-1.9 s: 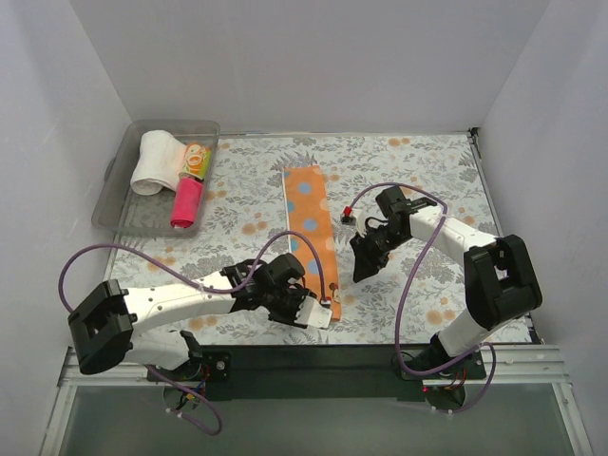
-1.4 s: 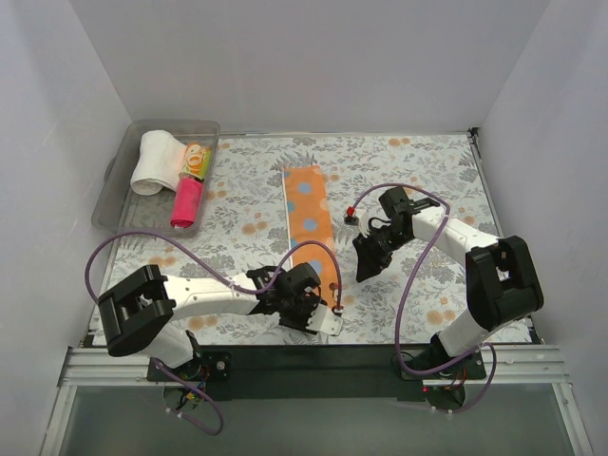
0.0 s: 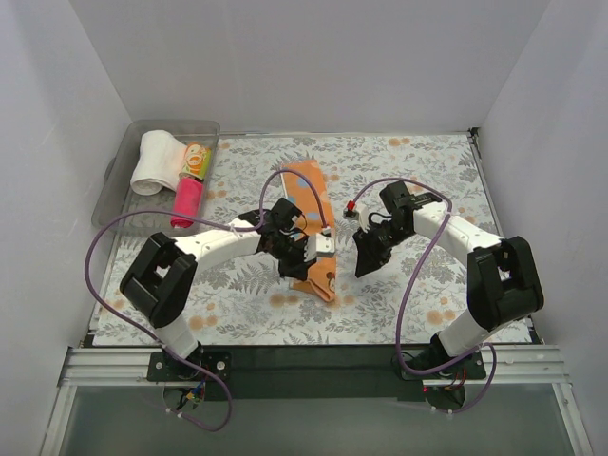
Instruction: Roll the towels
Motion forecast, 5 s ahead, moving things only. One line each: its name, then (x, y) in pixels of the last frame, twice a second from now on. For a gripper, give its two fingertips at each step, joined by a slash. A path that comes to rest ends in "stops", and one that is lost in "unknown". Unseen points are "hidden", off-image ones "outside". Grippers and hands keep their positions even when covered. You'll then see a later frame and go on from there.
robot's left gripper: (307, 277)/(307, 280) (302, 286)/(302, 289) (304, 304)/(303, 307) (304, 300)/(304, 303) (305, 286)/(305, 289) (301, 264)/(301, 266) (301, 264)/(301, 266) (298, 259)/(298, 262) (296, 252)/(297, 260) (292, 249)/(292, 271) (308, 273)/(303, 292)
robot's right gripper: (356, 275)/(358, 271) (346, 258)/(348, 255) (329, 275)/(331, 272) (330, 300)/(331, 298) (334, 256)/(338, 250) (337, 253)/(341, 248) (335, 257)/(338, 253) (324, 264)/(327, 261) (319, 266)/(323, 264) stops

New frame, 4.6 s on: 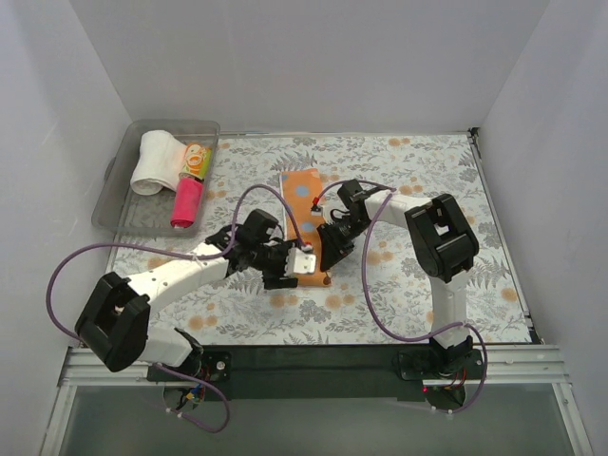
orange polka-dot towel: (305, 227) (305, 227) (305, 229) (305, 231) (303, 235) (303, 236) (304, 238) (309, 247) stops
robot's left gripper: (297, 263)/(294, 285) (307, 277)/(303, 292) (307, 282)/(306, 287) (304, 285)/(303, 287) (302, 290)/(303, 291) (301, 290)/(301, 290) (295, 281)/(295, 283) (259, 234)/(262, 241) (283, 274)/(280, 294) (307, 294)/(301, 310) (306, 301)/(304, 306)
robot's right gripper: (321, 270)/(324, 268) (321, 269)/(324, 268) (323, 265)/(329, 261) (349, 257)/(357, 238) (319, 291)/(319, 269) (308, 296)/(307, 283) (307, 293)/(307, 291) (313, 305)/(313, 304) (311, 304)/(312, 303) (312, 303)/(312, 303) (316, 296)/(318, 296)

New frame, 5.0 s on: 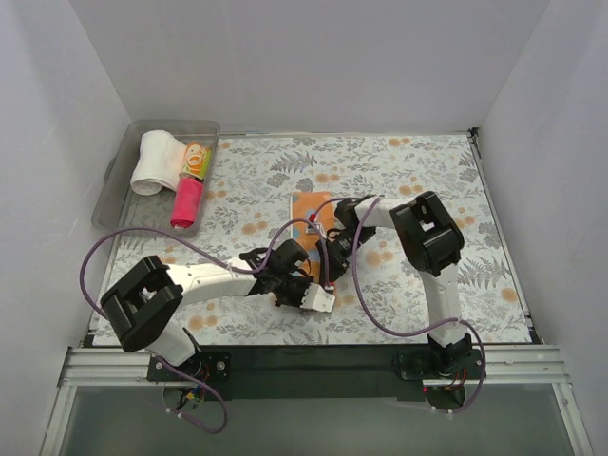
robot's left gripper: (306, 301)/(304, 306) (308, 298)/(307, 301) (307, 300)/(307, 301) (306, 299)/(306, 300) (296, 273)/(297, 281) (248, 203)/(260, 228) (291, 279)/(283, 309) (307, 289)/(303, 299) (304, 299)/(302, 304) (303, 296)/(302, 298) (302, 292)/(302, 293)
robot's right gripper: (319, 288)/(321, 288) (351, 258)/(355, 247) (324, 290)/(324, 274) (316, 304)/(314, 291) (316, 300)/(316, 297) (319, 306)/(319, 304) (311, 302)/(311, 302) (313, 298)/(313, 298) (323, 270)/(326, 269) (354, 243)/(360, 232) (340, 283)/(342, 263)

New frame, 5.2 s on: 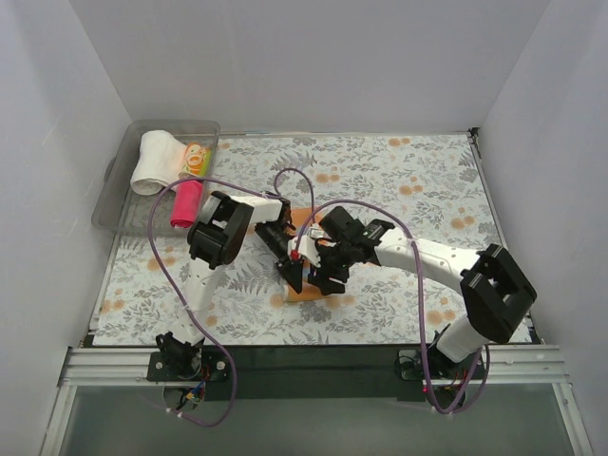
orange polka-dot towel: (307, 254) (306, 254) (308, 261) (309, 264) (310, 266) (311, 266) (312, 265) (312, 268) (311, 265) stops
robot's left gripper: (300, 293)/(301, 293) (299, 292)/(300, 292) (284, 264)/(286, 267) (251, 212)/(257, 222) (278, 271)/(277, 294) (303, 288)/(297, 307) (304, 300)/(302, 305) (304, 300)/(303, 305) (305, 293)/(305, 295) (304, 290)/(306, 290) (304, 286)/(306, 287)
robot's right gripper: (322, 292)/(322, 273) (312, 292)/(312, 289) (313, 303)/(312, 301) (313, 307)/(313, 306) (310, 301)/(310, 301) (310, 301)/(310, 301) (311, 298)/(312, 298) (349, 232)/(358, 217) (364, 230)/(379, 198) (346, 289)/(346, 263) (340, 285)/(339, 270)

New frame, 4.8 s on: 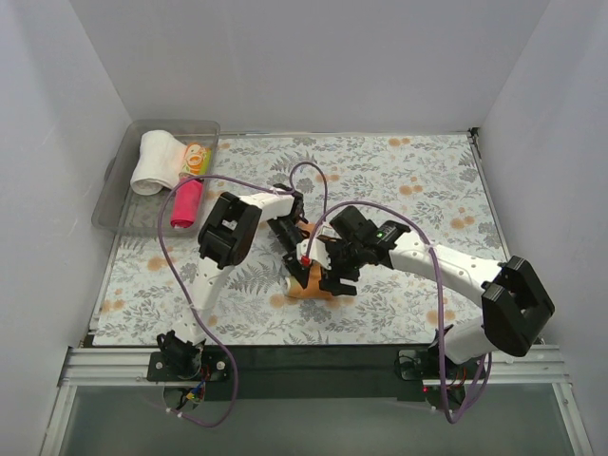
robot's left gripper: (305, 288)/(306, 288) (304, 287)/(305, 288) (298, 283)/(298, 286) (299, 281)/(299, 285) (304, 286)/(303, 291) (306, 285)/(305, 289) (306, 286)/(306, 289) (306, 288)/(307, 289) (304, 289)/(305, 290) (303, 287)/(304, 288) (279, 226)/(284, 240)
robot's right gripper: (333, 292)/(331, 266) (359, 241)/(364, 231) (346, 215)/(352, 211) (312, 247)/(317, 244) (309, 248)/(315, 245) (309, 244)/(318, 241) (367, 195)/(385, 184) (333, 269)/(337, 236) (320, 303)/(315, 277) (316, 289)/(316, 286) (323, 306)/(323, 303)

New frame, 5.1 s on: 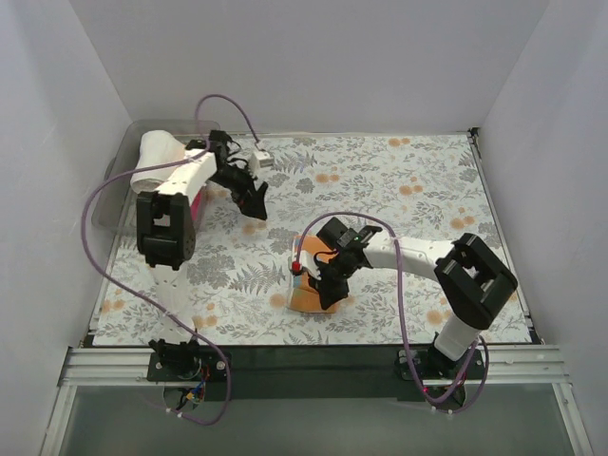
orange polka-dot towel: (313, 275) (314, 273) (314, 273) (313, 272) (313, 274) (312, 274) (310, 271) (309, 271) (311, 278) (312, 287) (312, 285)
robot's left gripper: (259, 201)/(268, 218) (250, 192)/(261, 226) (298, 276)/(292, 300) (307, 290)/(305, 296) (305, 298)/(303, 303) (306, 288)/(306, 290) (305, 288)/(306, 289) (304, 286)/(305, 287) (285, 247)/(287, 253) (260, 232)/(263, 246) (297, 283)/(291, 302)
robot's right gripper: (323, 305)/(323, 302) (320, 300)/(320, 299) (319, 298)/(319, 298) (320, 296)/(320, 296) (332, 252)/(337, 244) (355, 260)/(360, 239) (328, 292)/(328, 267) (318, 288)/(318, 284) (323, 303)/(323, 300) (321, 299)/(322, 298) (318, 299)/(318, 299)

